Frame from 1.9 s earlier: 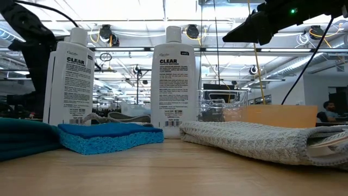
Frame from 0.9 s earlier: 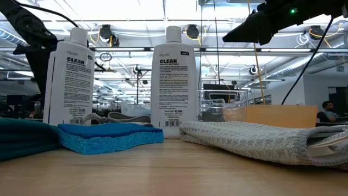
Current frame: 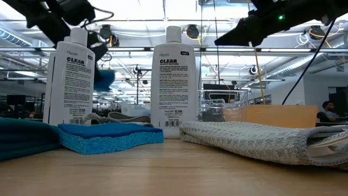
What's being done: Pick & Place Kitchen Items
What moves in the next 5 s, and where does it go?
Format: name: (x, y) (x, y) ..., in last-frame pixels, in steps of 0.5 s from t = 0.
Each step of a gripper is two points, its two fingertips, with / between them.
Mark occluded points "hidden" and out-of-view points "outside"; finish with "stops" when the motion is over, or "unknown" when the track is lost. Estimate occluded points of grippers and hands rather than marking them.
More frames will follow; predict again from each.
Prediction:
blue sponge: (102, 80) (119, 73) (134, 73) (141, 92) (142, 100) (140, 102) (140, 108) (140, 118) stops
robot's left gripper: (103, 78)/(103, 78) (119, 65)/(120, 65) (138, 72)/(138, 72) (146, 94)/(146, 94) (143, 99)/(143, 99) (138, 102)/(139, 102) (135, 102)/(139, 102) (135, 91)/(143, 89) (153, 32)/(153, 18) (143, 15)/outside (130, 79)/(122, 56)
robot's right gripper: (217, 42)/(219, 40) (207, 42)/(208, 42) (208, 48)/(210, 47) (208, 51)/(210, 51) (208, 51)/(210, 51) (208, 49)/(210, 49) (208, 49)/(210, 49) (208, 50)/(210, 49) (209, 52)/(210, 52) (209, 39)/(208, 39) (209, 23)/(209, 25)

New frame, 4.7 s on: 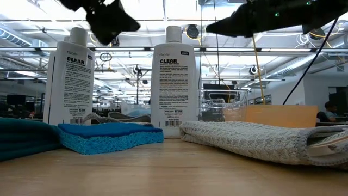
blue sponge: (110, 138) (110, 138) (110, 138) (114, 139) (115, 138) (118, 112) (125, 48) hidden (153, 21) (154, 54) (153, 79)
robot's left gripper: (140, 31)/outside (113, 109)/(109, 96) (109, 123)/(113, 114) (108, 147)/(113, 138) (105, 148)/(106, 146) (107, 131)/(107, 131) (121, 48)/(121, 47) outside (151, 23)/(151, 22) (149, 55)/(150, 55) (154, 86)/(154, 86)
robot's right gripper: (209, 28)/(208, 29) (211, 22)/(210, 23) (211, 20)/(210, 22) (211, 20)/(210, 22) (211, 20)/(210, 22) (211, 20)/(210, 22) (211, 23)/(210, 24) (212, 24)/(211, 26) (212, 26)/(211, 28) (213, 30)/(212, 32) (213, 30)/(212, 32)

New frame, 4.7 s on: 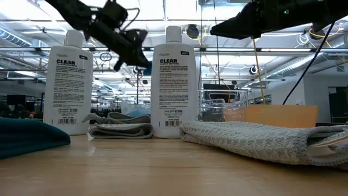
blue sponge: (154, 68) (153, 86) (151, 105) (148, 114) (148, 116) (148, 116) (148, 116) (148, 116) (148, 116) hidden hidden
folded grey cloth: (120, 126) (120, 126) (120, 126) (120, 126) (120, 126) (120, 126) (120, 126) (121, 126) (120, 126) (126, 118) (144, 100)
robot's left gripper: (152, 67)/(152, 67) (154, 95)/(154, 95) (155, 109)/(155, 109) (153, 110)/(158, 107) (152, 80)/(159, 71) (141, 101)/(146, 94) (132, 125)/(137, 119) (126, 126)/(128, 119) (124, 127)/(124, 127) (131, 101)/(131, 101) (143, 71)/(143, 71)
robot's right gripper: (213, 30)/(212, 32) (213, 31)/(212, 33) (213, 34)/(212, 36) (213, 35)/(212, 36) (213, 35)/(212, 36) (213, 35)/(212, 36) (214, 35)/(212, 37) (214, 35)/(212, 37) (214, 35)/(212, 37) (213, 34)/(212, 37) (199, 33)/(199, 38)

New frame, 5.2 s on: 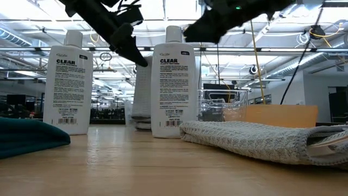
folded grey cloth: (150, 95) (150, 95) (164, 82) (178, 68) (192, 54) (201, 83) (202, 99) (206, 94) (211, 86) (215, 91) (209, 97)
robot's left gripper: (147, 65)/(147, 65) (146, 67)/(146, 67) (147, 67)/(147, 67) (153, 51)/(153, 50) (149, 23)/(150, 21) stops
robot's right gripper: (185, 36)/(186, 40) (158, 56)/(161, 60) (157, 65)/(159, 68) (166, 46)/(166, 46) (194, 29)/(194, 29) (201, 53)/(201, 53) (197, 75)/(197, 75) (200, 74)/(200, 74) (205, 56)/(205, 56) (209, 61)/(209, 61) (203, 73)/(203, 73)

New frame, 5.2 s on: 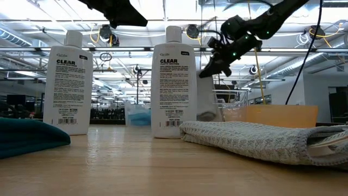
folded grey cloth: (206, 99) (205, 101) (206, 99) (207, 97) (208, 95) (206, 103) (207, 108) (209, 110) (211, 118) stops
robot's right gripper: (202, 73)/(202, 73) (207, 75)/(207, 75) (207, 85)/(207, 85) (209, 78)/(209, 78) (209, 67)/(209, 67) (207, 81)/(207, 81) (210, 91)/(210, 91) (214, 96)/(214, 96) (213, 93)/(211, 95) (212, 59)/(209, 64) (221, 31)/(209, 42)

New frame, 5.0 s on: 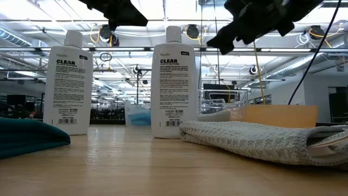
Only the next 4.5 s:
grey waffle-weave cloth: (272, 143) (272, 143) (272, 143) (279, 144) (285, 146) (289, 147) (289, 148) (291, 148) (289, 143) (256, 111)
robot's left gripper: (148, 24)/(149, 22) (121, 10)/(120, 7) (91, 32)/(89, 29) (84, 42)/(82, 38) (84, 42)/(82, 39) stops
robot's right gripper: (221, 31)/(209, 42) (250, 19)/(230, 35) (239, 55)/(222, 66) (222, 110)/(210, 113) (243, 133)/(227, 138) (257, 120)/(241, 129) (247, 124)/(232, 131) (259, 140)/(247, 145) (251, 137)/(250, 137) (237, 67)/(236, 67)

